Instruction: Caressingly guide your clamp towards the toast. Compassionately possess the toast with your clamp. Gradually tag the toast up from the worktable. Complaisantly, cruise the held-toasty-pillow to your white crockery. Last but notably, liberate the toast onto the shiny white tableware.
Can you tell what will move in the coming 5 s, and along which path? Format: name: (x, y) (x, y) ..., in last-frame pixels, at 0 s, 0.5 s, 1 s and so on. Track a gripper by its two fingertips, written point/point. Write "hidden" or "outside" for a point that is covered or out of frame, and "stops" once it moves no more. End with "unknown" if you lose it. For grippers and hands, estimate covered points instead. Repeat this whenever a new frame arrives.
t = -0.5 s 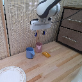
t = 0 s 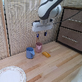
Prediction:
orange toy bread: (46, 54) (46, 54) (46, 54) (46, 54) (46, 54) (46, 54) (46, 54) (46, 51) (48, 45) (47, 40) (42, 40)
gripper: (45, 35)/(38, 37) (49, 37)/(44, 38) (51, 41)/(45, 43) (51, 47)/(45, 48) (51, 51)/(45, 53) (50, 54)/(45, 56) (50, 54)/(46, 56) (50, 51)/(46, 52) (51, 44)/(47, 45) (51, 39)/(47, 40) (45, 37)/(41, 39)

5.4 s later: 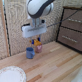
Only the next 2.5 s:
orange toy bread: (35, 43) (26, 49) (17, 57) (11, 64) (10, 70) (10, 77)
gripper: (39, 41)/(34, 42) (30, 47)/(25, 48) (19, 55)/(13, 57) (12, 66)/(4, 68) (10, 80)/outside (10, 78)/(2, 81)

